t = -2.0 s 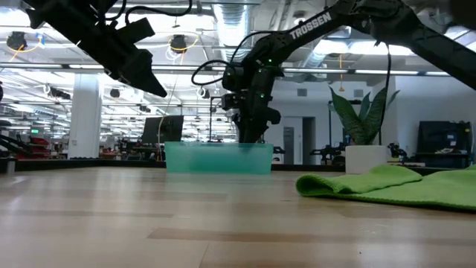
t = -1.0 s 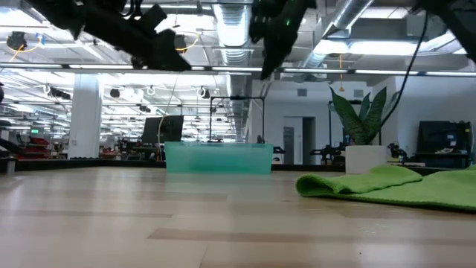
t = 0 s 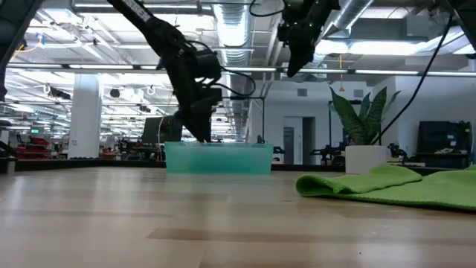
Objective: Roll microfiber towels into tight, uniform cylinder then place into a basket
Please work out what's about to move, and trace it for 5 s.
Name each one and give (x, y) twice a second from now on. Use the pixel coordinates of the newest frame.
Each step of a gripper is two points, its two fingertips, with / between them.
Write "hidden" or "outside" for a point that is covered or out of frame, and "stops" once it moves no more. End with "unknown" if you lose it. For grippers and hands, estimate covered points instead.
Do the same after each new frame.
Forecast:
robot's left gripper: (203, 142)/(208, 141) (200, 150)/(201, 151) (205, 159)/(203, 162) (203, 163)/(201, 166) (206, 163)/(206, 163) (213, 150)/(213, 150) (217, 143)/(217, 143) (217, 140)/(217, 140) stops
robot's right gripper: (287, 75)/(288, 77) (286, 77)/(288, 78) (283, 75)/(285, 77) (284, 89)/(285, 91) (281, 90)/(281, 91) (284, 91)/(284, 93) (279, 110)/(277, 112) (249, 122)/(248, 122) (236, 134)/(237, 134) (240, 139)/(242, 140) (234, 136)/(236, 137)

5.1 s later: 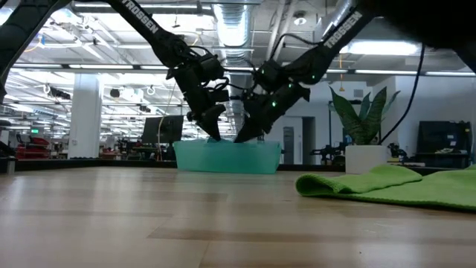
robot's left gripper: (218, 139)/(218, 139) (217, 140)/(217, 140) (218, 139)/(218, 139) (218, 137)/(221, 138) (230, 124)/(230, 123) (225, 140)/(226, 141) (214, 156)/(215, 157) (213, 158)/(214, 159) (214, 158)/(215, 159) (213, 164)/(214, 165) (212, 163)/(213, 164)
robot's right gripper: (234, 140)/(236, 141) (236, 147)/(238, 148) (243, 147)/(246, 148) (244, 147)/(248, 148) (244, 147)/(248, 148) (245, 147)/(248, 148) (244, 147)/(248, 149) (240, 136)/(243, 138) (248, 153)/(252, 154) (253, 159)/(257, 161) (254, 153)/(258, 154)

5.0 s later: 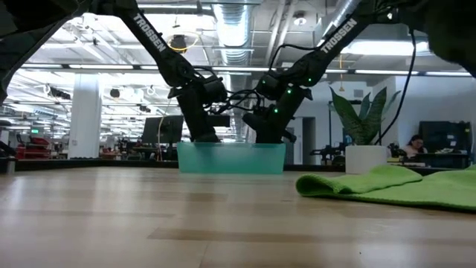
robot's left gripper: (212, 163)/(213, 164) (213, 162)/(214, 163) (214, 161)/(215, 162) (217, 156)/(218, 157) (212, 134)/(213, 135) (208, 132)/(209, 132) (210, 127)/(211, 126) (239, 97)/(239, 96) (243, 75)/(242, 72) (269, 97)/(268, 93) (321, 102)/(321, 103)
robot's right gripper: (254, 153)/(258, 154) (246, 149)/(249, 150) (253, 155)/(257, 156) (254, 156)/(258, 157) (253, 152)/(257, 153) (257, 128)/(260, 130) (283, 111)/(286, 114) (312, 94)/(314, 98) (334, 77)/(332, 84) (350, 103)/(346, 107) (339, 96)/(337, 101)

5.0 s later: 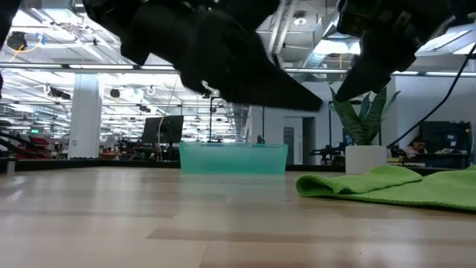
green microfiber towel: (402, 188) (402, 188) (402, 188) (402, 187) (402, 187) (401, 186) (400, 187) (388, 187) (361, 190) (346, 190) (333, 190)
robot's left gripper: (321, 102)/(321, 103) (334, 143)/(332, 153) (331, 163)/(330, 178) (321, 169)/(319, 185) (321, 162)/(324, 175) (328, 169)/(328, 172) (322, 173)/(322, 173) (276, 151)/(276, 151) (211, 133)/(211, 133) (155, 97)/(155, 97) (167, 83)/(167, 83)
robot's right gripper: (339, 96)/(337, 101) (336, 91)/(334, 97) (334, 90)/(332, 96) (339, 87)/(336, 94) (338, 86)/(335, 93) (338, 86)/(335, 93) (348, 88)/(344, 94) (343, 87)/(340, 92) (332, 73)/(328, 78) (308, 91)/(304, 92) (274, 138)/(272, 135)

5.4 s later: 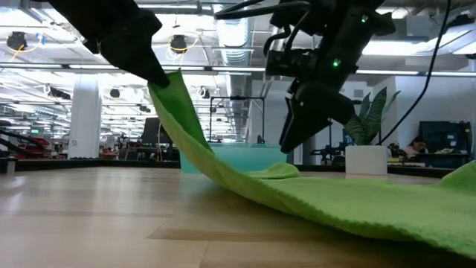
green microfiber towel: (324, 189) (320, 187) (311, 184) (298, 180) (284, 177) (271, 173) (268, 173) (263, 169) (257, 160) (250, 151) (160, 115)
robot's left gripper: (166, 84)/(166, 84) (170, 73)/(170, 73) (173, 54)/(173, 54) (173, 34)/(173, 34) (173, 34)/(173, 34) (172, 36)/(172, 36) (171, 37)/(171, 37) (171, 38)/(171, 38) (170, 41)/(170, 41) (156, 29)/(156, 29) outside
robot's right gripper: (283, 153)/(281, 145) (284, 158)/(279, 149) (281, 157)/(277, 149) (277, 157)/(274, 150) (267, 173)/(264, 164) (270, 179)/(269, 171) (270, 178)/(270, 172) (264, 171)/(264, 166) (268, 171)/(268, 169) (276, 148)/(276, 147) (291, 60)/(291, 60)

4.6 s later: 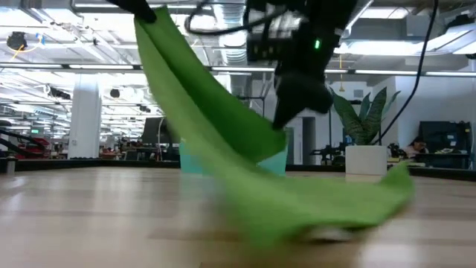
green microfiber towel: (249, 149) (163, 113) (180, 99) (180, 93) (205, 112) (213, 140) (222, 170) (223, 182) (227, 185) (229, 180) (233, 173)
robot's left gripper: (153, 21)/(153, 21) outside outside outside outside outside (130, 52)/(130, 52) (148, 87)/(148, 87) (135, 94)/(135, 94) (153, 71)/(153, 71) (162, 63)/(162, 63)
robot's right gripper: (275, 133)/(275, 133) (296, 42)/(296, 41) outside outside outside outside (334, 67)/(334, 67) (331, 96)/(332, 96) (345, 102)/(345, 102) (350, 79)/(350, 79) (367, 90)/(367, 89)

